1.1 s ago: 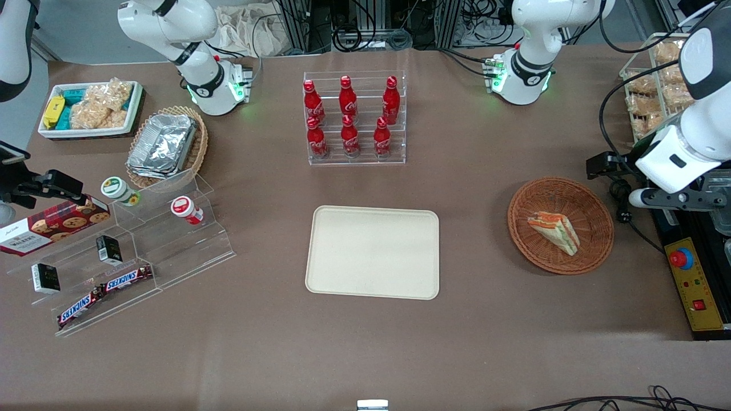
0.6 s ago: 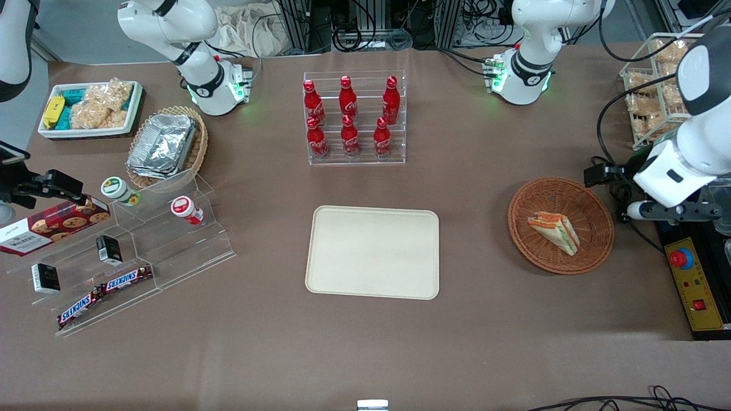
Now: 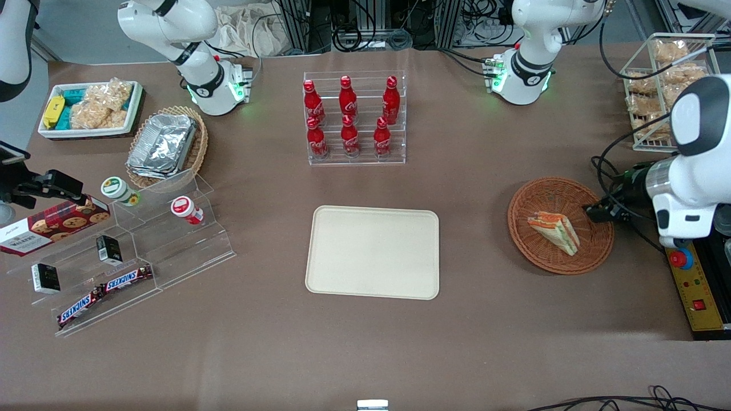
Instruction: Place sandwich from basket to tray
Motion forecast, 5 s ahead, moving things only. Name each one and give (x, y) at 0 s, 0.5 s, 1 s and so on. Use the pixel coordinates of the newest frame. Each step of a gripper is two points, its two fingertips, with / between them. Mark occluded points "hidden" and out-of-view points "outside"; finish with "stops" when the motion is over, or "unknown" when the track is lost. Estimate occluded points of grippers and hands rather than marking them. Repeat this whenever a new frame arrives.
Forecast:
wrapped triangular sandwich: (554, 232) (554, 232) (554, 232) (554, 232) (554, 232) (564, 229) (578, 223) (508, 221) (472, 234) (437, 248) (421, 253)
gripper: (590, 215)/(615, 187) (575, 234)/(591, 205) (563, 238)/(573, 209) (557, 239)/(567, 211) (555, 235)/(561, 220) (567, 230)/(570, 223) (583, 218)/(587, 213) (493, 214)/(499, 211) (427, 231)/(432, 229) (414, 247)/(428, 242) (426, 255)/(459, 245)

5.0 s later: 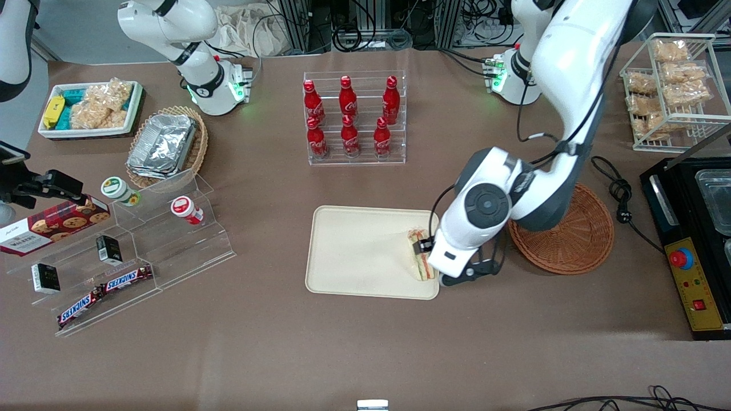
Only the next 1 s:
gripper: (426, 255)/(459, 245) (498, 257)/(532, 240) (549, 240)/(586, 226)

